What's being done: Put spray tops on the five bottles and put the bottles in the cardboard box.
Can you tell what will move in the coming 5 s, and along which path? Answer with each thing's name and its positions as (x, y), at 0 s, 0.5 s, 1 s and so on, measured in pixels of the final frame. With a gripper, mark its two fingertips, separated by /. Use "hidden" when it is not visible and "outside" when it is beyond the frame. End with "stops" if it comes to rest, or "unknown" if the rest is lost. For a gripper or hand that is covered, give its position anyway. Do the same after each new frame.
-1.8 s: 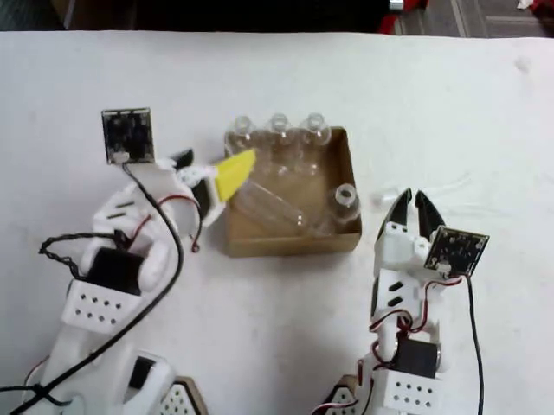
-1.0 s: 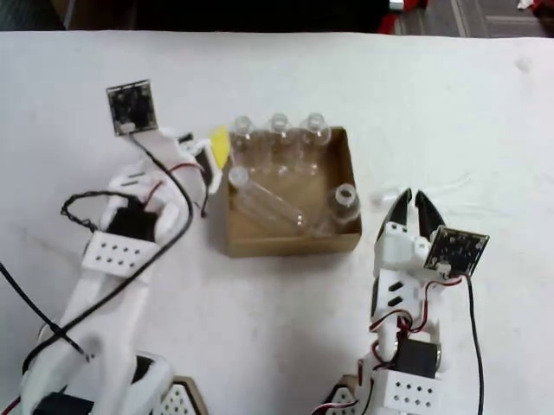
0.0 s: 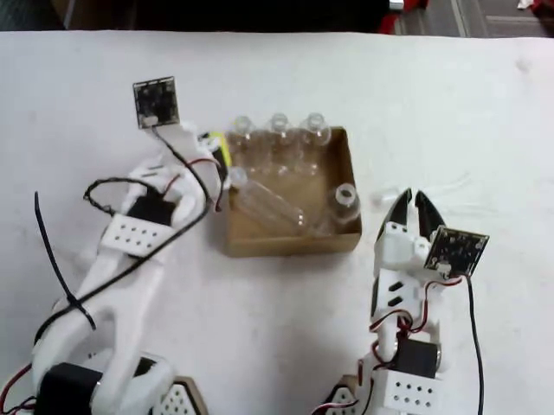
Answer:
left gripper: (210, 133)/(222, 133) (205, 122)/(213, 122) (208, 132)/(234, 136) (212, 142)/(255, 150) (220, 149)/(261, 156) (229, 155)/(255, 159) (232, 161)/(248, 164) (211, 163)/(221, 165) (155, 160)/(166, 162) (127, 179)/(160, 184) (117, 189)/(173, 216)

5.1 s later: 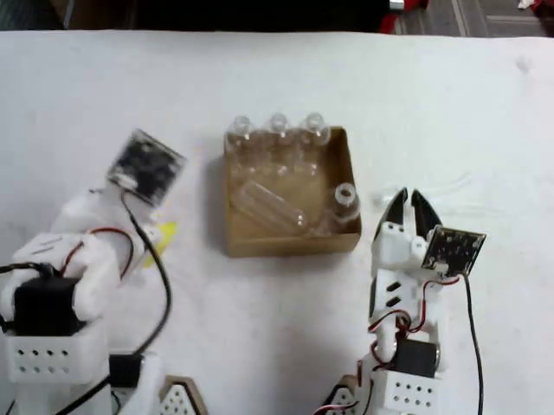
clear plastic bottle: (267, 207) (267, 207) (267, 207) (267, 207) (269, 207) (274, 207) (278, 206) (282, 198) (282, 175) (278, 138) (248, 147)
clear plastic bottle: (337, 210) (337, 210) (337, 210) (337, 210) (336, 209) (335, 202) (334, 194) (334, 188) stops
left gripper: (115, 190)/(176, 222) (168, 185)/(186, 250) (205, 183)/(207, 242) (238, 181)/(232, 226) (265, 181)/(252, 214) (269, 187)/(256, 219) (271, 191)/(258, 222) (269, 185)/(258, 217) (260, 165)/(260, 200) (239, 138)/(266, 174) (220, 148)/(254, 176)
right gripper: (405, 187)/(415, 189) (405, 187)/(415, 189) (403, 187)/(413, 189) (401, 187)/(410, 189) (399, 187)/(408, 188) (398, 187)/(408, 188) (398, 187)/(408, 188) (398, 187)/(408, 188) (398, 187)/(408, 188) (398, 187)/(408, 188) (394, 187)/(403, 188)

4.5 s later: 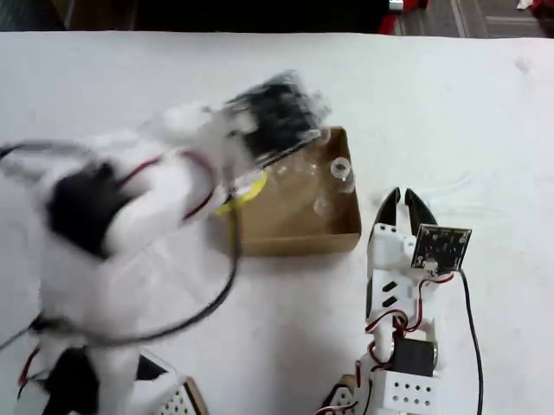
clear plastic bottle: (278, 138) (248, 147) (219, 155) (241, 182) (263, 197) stops
left gripper: (239, 138)/(266, 174) (220, 148)/(254, 176) (201, 159)/(243, 177) (224, 182)/(268, 200) (244, 195)/(287, 215) stops
right gripper: (398, 187)/(408, 188) (394, 187)/(403, 188) (389, 187)/(399, 188) (375, 188)/(385, 188) (350, 176)/(361, 175) (310, 167)/(325, 162) (261, 163)/(283, 154) (248, 169)/(288, 154) (255, 167)/(286, 156) stops

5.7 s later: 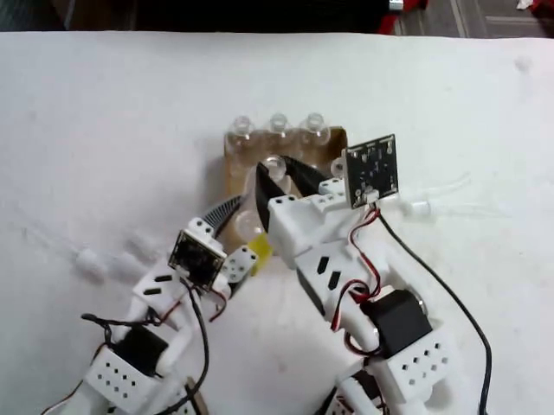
clear plastic bottle: (263, 197) (261, 196) (267, 192) (273, 187) (270, 187) (258, 194) (258, 199) stops
left gripper: (244, 195)/(287, 215) (241, 194)/(287, 214) (225, 190)/(273, 211) (208, 186)/(260, 208) (176, 175)/(233, 188) (144, 162)/(204, 162) (146, 162)/(205, 162) stops
right gripper: (259, 162)/(283, 156) (255, 161)/(279, 154) (261, 154)/(283, 148) (267, 148)/(287, 142) (261, 147)/(281, 141) (246, 156)/(265, 149) (242, 164)/(259, 155) (238, 166)/(255, 157) (235, 168)/(252, 159) stops

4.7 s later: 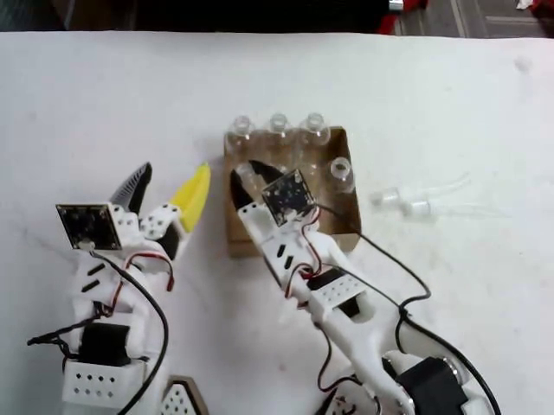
clear plastic bottle: (255, 202) (255, 202) (258, 203) (263, 204) (266, 204) stops
left gripper: (150, 162)/(208, 163) (150, 162)/(208, 162) (150, 162)/(208, 162) (150, 162)/(208, 163) (151, 163)/(209, 163) (151, 163)/(209, 163) (149, 163)/(207, 163) (117, 170)/(177, 180) (46, 187)/(110, 223) (49, 218)/(116, 236) (94, 239)/(150, 227)
right gripper: (233, 169)/(249, 160) (234, 171)/(250, 162) (238, 174)/(257, 162) (242, 181)/(266, 165) (244, 184)/(274, 166) (275, 178)/(314, 160) (327, 185)/(370, 172) (341, 209)/(381, 201) (357, 200)/(398, 196) (362, 197)/(403, 193) (360, 197)/(401, 193)

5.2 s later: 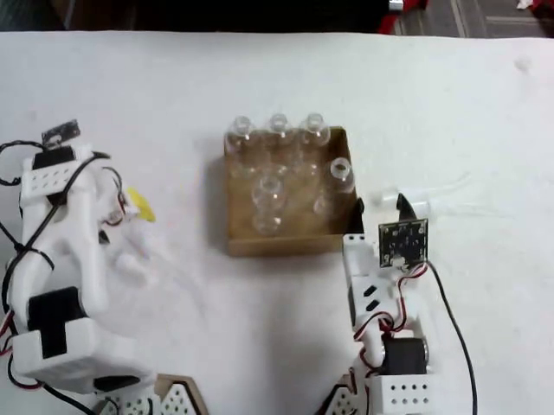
white spray top with tube: (156, 253) (156, 253) (151, 224) (145, 195) (145, 163) (199, 166) (191, 164) (201, 131) (246, 74) (305, 65) (292, 67)
left gripper: (107, 243)/(154, 220) (122, 252)/(164, 227) (123, 218)/(155, 198) (123, 184)/(146, 169) (128, 146)/(145, 137) (187, 105)/(208, 100) (185, 124)/(207, 127) (175, 83)/(197, 82) (239, 36)/(264, 41) (306, 23)/(329, 35) (290, 27)/(313, 36)
right gripper: (360, 197)/(401, 193) (360, 197)/(401, 193) (360, 197)/(401, 193) (360, 197)/(401, 193) (360, 197)/(401, 193) (360, 197)/(401, 193) (360, 197)/(401, 193) (360, 197)/(401, 193) (360, 197)/(401, 193) (374, 194)/(397, 193) (374, 194)/(392, 193)

